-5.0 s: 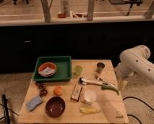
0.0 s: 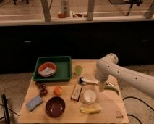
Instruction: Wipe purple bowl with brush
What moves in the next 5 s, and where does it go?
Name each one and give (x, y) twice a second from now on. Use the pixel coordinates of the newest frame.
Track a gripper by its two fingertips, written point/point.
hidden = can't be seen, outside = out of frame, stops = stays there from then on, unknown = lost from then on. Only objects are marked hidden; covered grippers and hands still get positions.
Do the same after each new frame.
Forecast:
metal utensil: (105, 81) (105, 81) (105, 81) (105, 81) (105, 81) (105, 81) (105, 81) (105, 81) (105, 81) (105, 81) (104, 78)
robot's right gripper: (101, 92)/(97, 77) (101, 92)/(97, 77) (101, 92)/(97, 77) (102, 92)/(98, 78) (102, 92)/(98, 78) (102, 92)/(98, 79) (102, 93)/(99, 79) (102, 93)/(99, 80) (101, 93)/(98, 80) (100, 92)/(97, 82) (98, 88)/(98, 85)

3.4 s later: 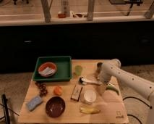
robot's right gripper: (102, 93)/(99, 80) (102, 93)/(98, 80) (100, 93)/(97, 81) (99, 89)/(97, 84) (99, 87)/(98, 86) (99, 85)/(99, 84) (99, 81)/(99, 80) (100, 79)/(99, 78) (100, 78)/(99, 77) (101, 77)/(101, 76) (101, 77)/(100, 76)

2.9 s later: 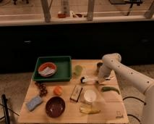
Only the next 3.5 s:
white dish brush with black bristles: (92, 79) (91, 79) (91, 79) (90, 79) (90, 80) (89, 80) stops
robot's right gripper: (99, 82)/(99, 81) (99, 79)/(99, 78) (99, 78)/(99, 77) (100, 77)/(100, 76) (101, 77)/(101, 76) (100, 77)/(100, 76) (99, 78)/(99, 77) (97, 79)/(97, 78)

